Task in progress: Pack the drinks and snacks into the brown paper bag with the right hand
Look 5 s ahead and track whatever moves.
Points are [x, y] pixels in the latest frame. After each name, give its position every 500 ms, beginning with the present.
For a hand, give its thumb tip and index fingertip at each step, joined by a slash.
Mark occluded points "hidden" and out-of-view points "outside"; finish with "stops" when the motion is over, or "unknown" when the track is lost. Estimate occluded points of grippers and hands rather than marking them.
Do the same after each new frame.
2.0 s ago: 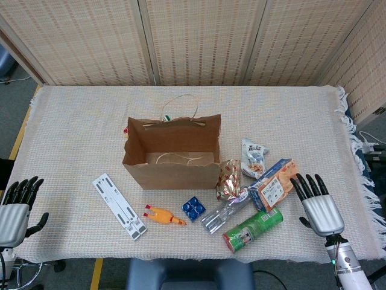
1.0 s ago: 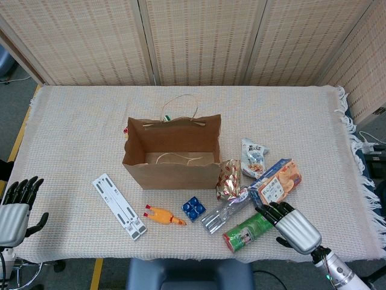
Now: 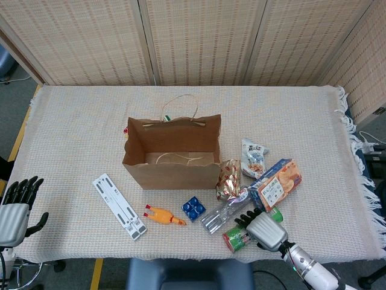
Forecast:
green chip can with red end: [253, 230] [255, 231] [240, 200] [217, 144] [173, 132] [162, 155] [169, 166] stops
right robot hand: [258, 245]/[236, 221] [252, 241]/[237, 220] [241, 213]/[231, 187] [218, 160]/[212, 127] [178, 141]/[166, 105] [174, 144]/[153, 105] [233, 163]/[214, 121] [282, 194]/[265, 168] [284, 205]/[268, 184] [276, 207]/[260, 183] [268, 210]/[252, 186]

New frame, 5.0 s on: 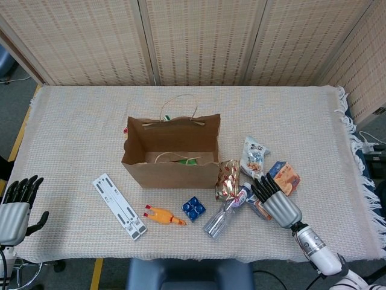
blue and orange biscuit box: [273, 190] [273, 193] [273, 193] [276, 195] [284, 160] [258, 119] [190, 110] [179, 123] [174, 153] stops
right robot hand: [267, 210]/[252, 186] [267, 210]/[252, 186] [268, 209]/[255, 185] [268, 210]/[258, 191] [283, 185]/[270, 152] [259, 148]/[241, 111] [206, 129]/[175, 105] [198, 131]/[165, 109] [210, 134]/[170, 107] [237, 168]/[215, 130] [272, 211]/[250, 186]

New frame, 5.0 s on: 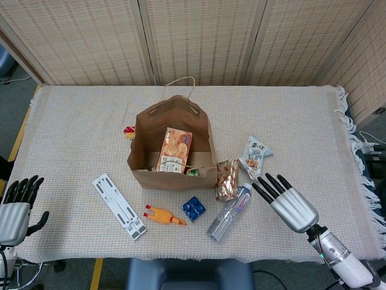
clear plastic water bottle: [230, 213] [230, 213] [230, 213] [235, 213] [239, 184] [218, 149] [172, 141] [161, 149] [150, 161] stops
right robot hand: [274, 210]/[253, 184] [241, 228]/[219, 208] [226, 231]/[208, 214] [224, 228]/[211, 212] [230, 199]/[215, 179] [207, 163]/[195, 141] [162, 155]/[147, 128] [156, 158]/[137, 122] [202, 159]/[182, 122] [262, 181]/[243, 148] [246, 200]/[228, 182]

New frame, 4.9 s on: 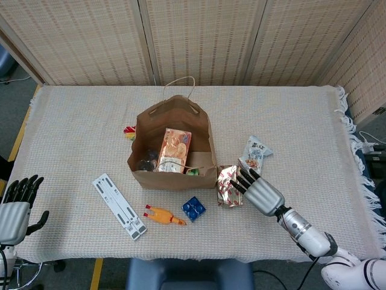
gold and red foil snack pack: [230, 186] [229, 186] [233, 189] [251, 173] [234, 132] [192, 137] [198, 150] [201, 156] stops
right robot hand: [250, 201]/[231, 181] [230, 199]/[217, 185] [227, 200]/[217, 189] [245, 190]/[235, 172] [230, 153]/[217, 128] [185, 153]/[172, 127] [207, 154]/[190, 119] [250, 164]/[234, 134] [266, 172]/[256, 151] [254, 171]/[247, 156] [253, 165]/[246, 152]

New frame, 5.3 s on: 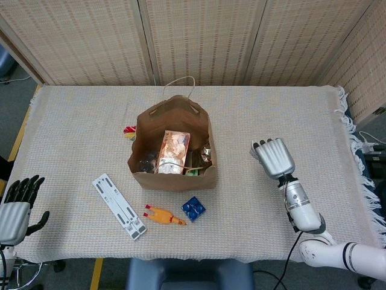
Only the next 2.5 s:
pale blue and white snack pouch: [268, 155] [236, 116] [182, 141] [180, 145] [177, 151] [177, 149]
right robot hand: [262, 160]/[255, 145] [231, 136]/[220, 113] [169, 159]/[159, 141] [170, 159]/[157, 135] [174, 158]/[154, 122] [181, 158]/[160, 121]

